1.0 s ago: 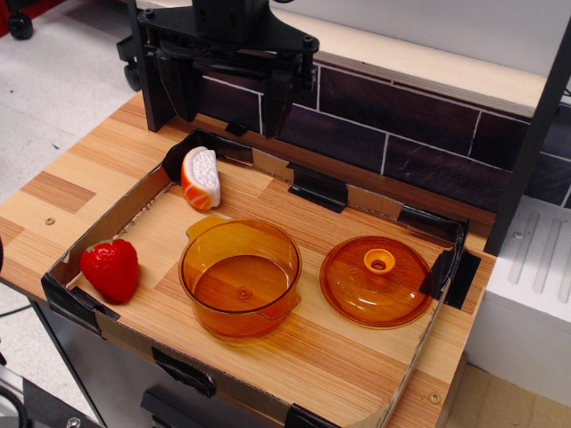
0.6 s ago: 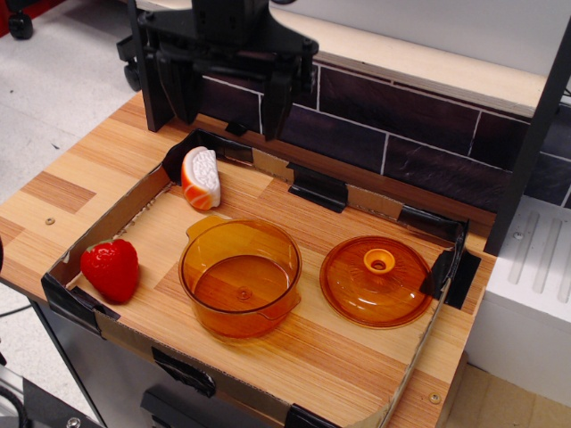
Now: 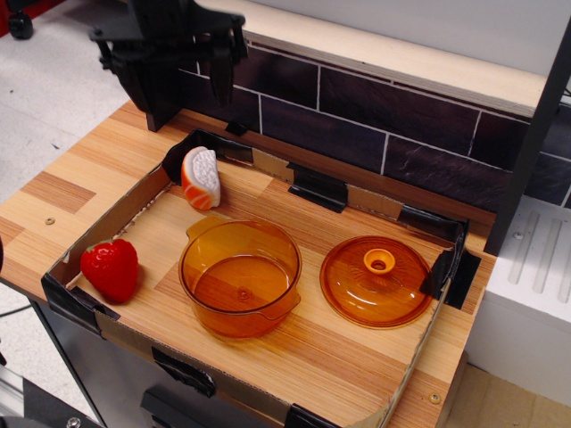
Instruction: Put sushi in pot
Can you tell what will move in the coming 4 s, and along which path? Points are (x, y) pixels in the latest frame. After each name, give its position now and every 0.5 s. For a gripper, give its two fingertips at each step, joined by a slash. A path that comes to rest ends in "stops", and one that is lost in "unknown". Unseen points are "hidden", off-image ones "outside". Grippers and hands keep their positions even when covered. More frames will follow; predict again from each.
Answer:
white and orange toy sushi: (201, 178) (201, 178) (201, 178) (200, 177) (198, 172) (223, 157) (222, 213) (237, 254) (259, 277)
black robot gripper: (146, 112)/(224, 105) (140, 151)/(209, 146) (155, 170)/(224, 162) (173, 193)/(236, 187) (170, 188)/(223, 183) (190, 176)/(254, 172) (191, 230)/(254, 229) (200, 261)/(264, 263) (191, 266)/(272, 269)

